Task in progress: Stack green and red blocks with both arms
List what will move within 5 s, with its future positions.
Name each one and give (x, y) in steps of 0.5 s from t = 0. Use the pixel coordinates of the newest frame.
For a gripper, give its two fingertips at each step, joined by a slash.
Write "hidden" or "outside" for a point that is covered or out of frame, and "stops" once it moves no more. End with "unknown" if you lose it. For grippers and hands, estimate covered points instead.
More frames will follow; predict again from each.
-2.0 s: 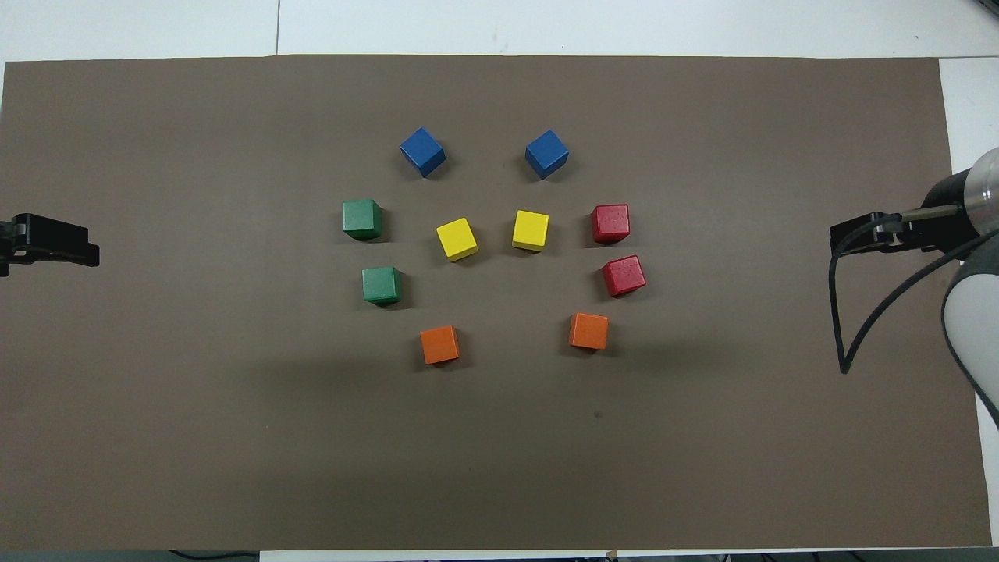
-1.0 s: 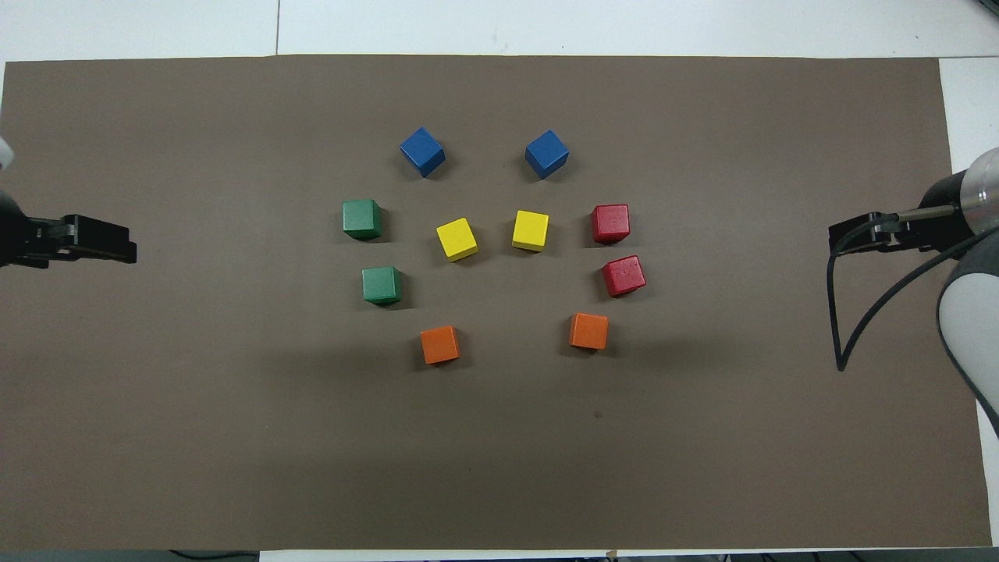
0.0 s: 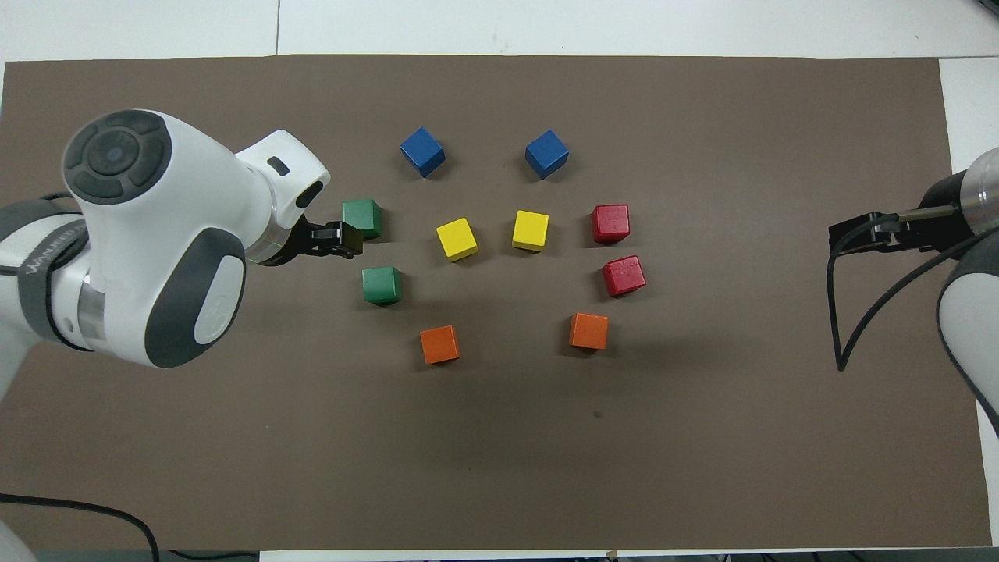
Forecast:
green block: (381, 284) (381, 284) (381, 284) (381, 284) (381, 284) (381, 284) (381, 284) (349, 274) (233, 263) (92, 290) (121, 307)
red block: (623, 276) (623, 276) (623, 276) (623, 276) (623, 276) (623, 276) (623, 276) (623, 276) (629, 273) (648, 262) (779, 217)
robot's left gripper: (346, 247)/(279, 249) (364, 248)/(302, 253) (382, 248)/(325, 255) (400, 257)/(345, 264) (401, 264)/(347, 271) (407, 267)/(358, 273) (399, 269)/(369, 272) (382, 258)/(350, 262) (242, 239)/(205, 242) (107, 279)/(71, 279) (143, 294)/(109, 296)
robot's right gripper: (921, 242)/(837, 247) (920, 242)/(837, 247) (889, 235)/(809, 242) (726, 218)/(659, 225) (683, 238)/(623, 246) (666, 257)/(608, 268) (659, 259)/(603, 268) (654, 263)/(600, 272) (645, 271)/(596, 279) (657, 265)/(625, 268) (795, 214)/(761, 216)

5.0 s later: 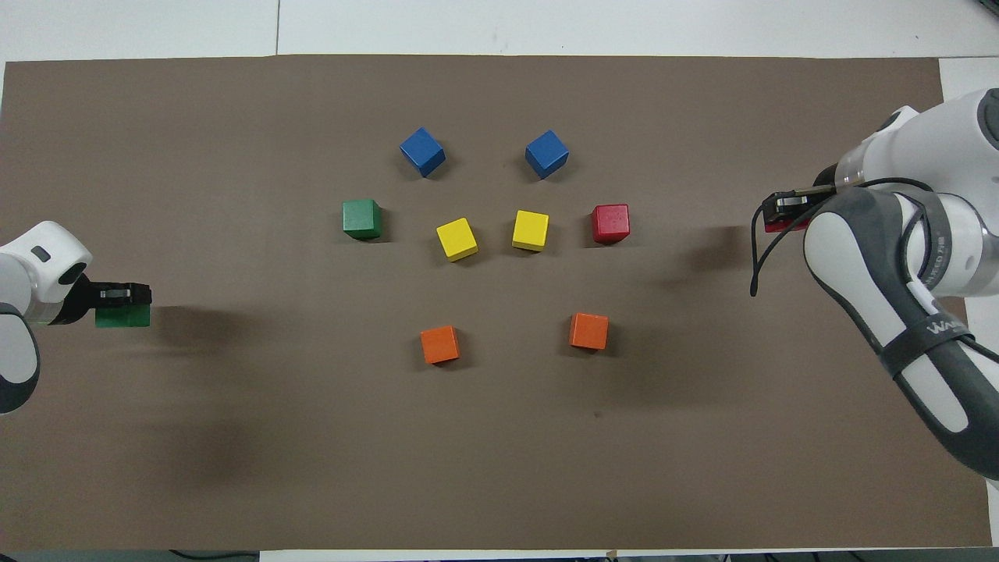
green block: (123, 308) (138, 311) (144, 311) stops
green block: (362, 219) (362, 219) (362, 219) (362, 219) (362, 219) (362, 219) (362, 219) (362, 219) (362, 218) (341, 214) (192, 213)
red block: (787, 214) (771, 222) (767, 230) stops
robot's left gripper: (143, 294)/(110, 296) (156, 295)/(124, 299) (167, 295)/(136, 298) (171, 290)/(122, 295) (184, 213)/(121, 210) (321, 200)/(262, 197) (373, 202)/(318, 199) (383, 209)/(330, 205) (383, 220)/(344, 217) (361, 208)/(329, 207) (211, 210)/(172, 211)
robot's right gripper: (800, 215)/(766, 216) (786, 220)/(754, 222) (780, 231)/(749, 233) (779, 238)/(748, 240) (780, 239)/(745, 242) (816, 217)/(757, 224) (697, 188)/(633, 196) (662, 171)/(603, 174) (653, 184)/(596, 185) (644, 200)/(590, 202) (632, 217)/(582, 219)

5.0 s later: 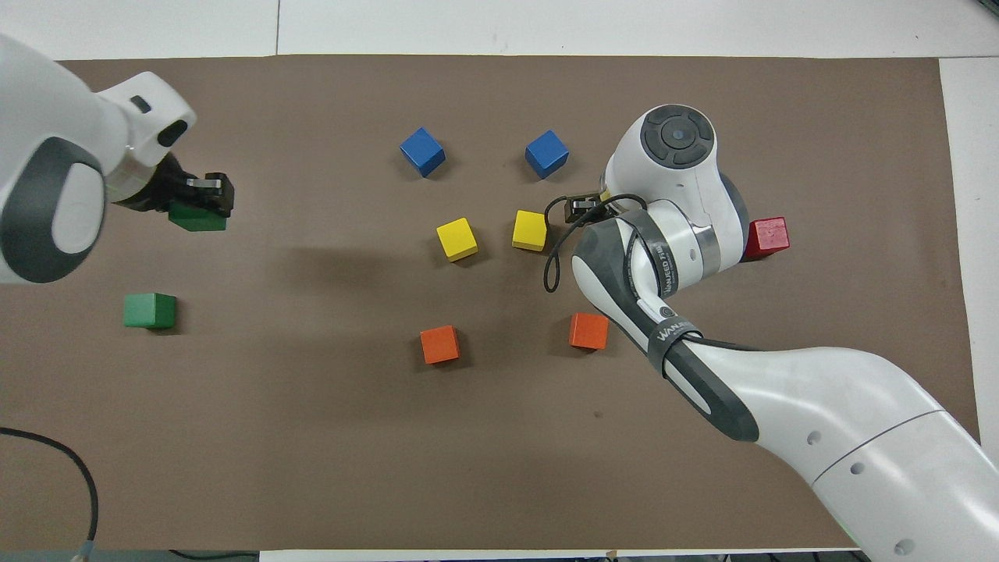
green block: (198, 209) (118, 259) (103, 289) (121, 300) stops
red block: hidden hidden (801, 214) (797, 218) (790, 225) (786, 230) stops
robot's left gripper: (226, 206)/(188, 208) (106, 266)/(68, 264) (133, 293)/(98, 292) (146, 300)/(113, 299) (144, 303)/(111, 304) (144, 302)/(111, 303) (145, 302)/(112, 303) (154, 301)/(99, 303) (133, 285)/(74, 286) (92, 249)/(25, 252) (85, 224)/(9, 238)
robot's right gripper: (631, 216)/(582, 219) (655, 212)/(622, 212) (788, 208)/(751, 210) (815, 212)/(780, 213) (806, 219)/(772, 224) (805, 227)/(771, 233) stops

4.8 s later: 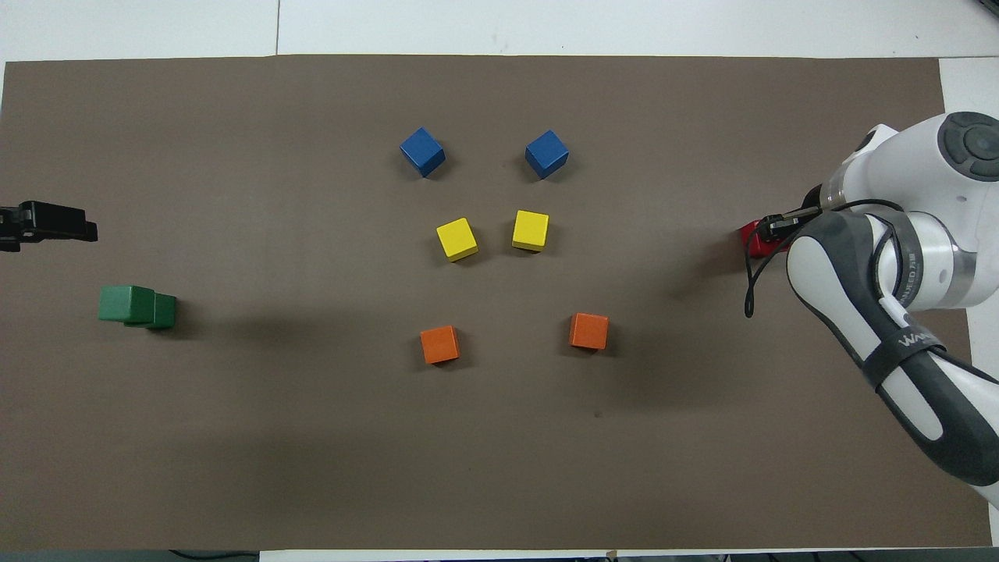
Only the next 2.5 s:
robot's right gripper: (799, 229)/(766, 235) (801, 229)/(765, 235) (815, 226)/(758, 235) (851, 224)/(787, 234) (942, 256)/(861, 267) (968, 256)/(883, 266)

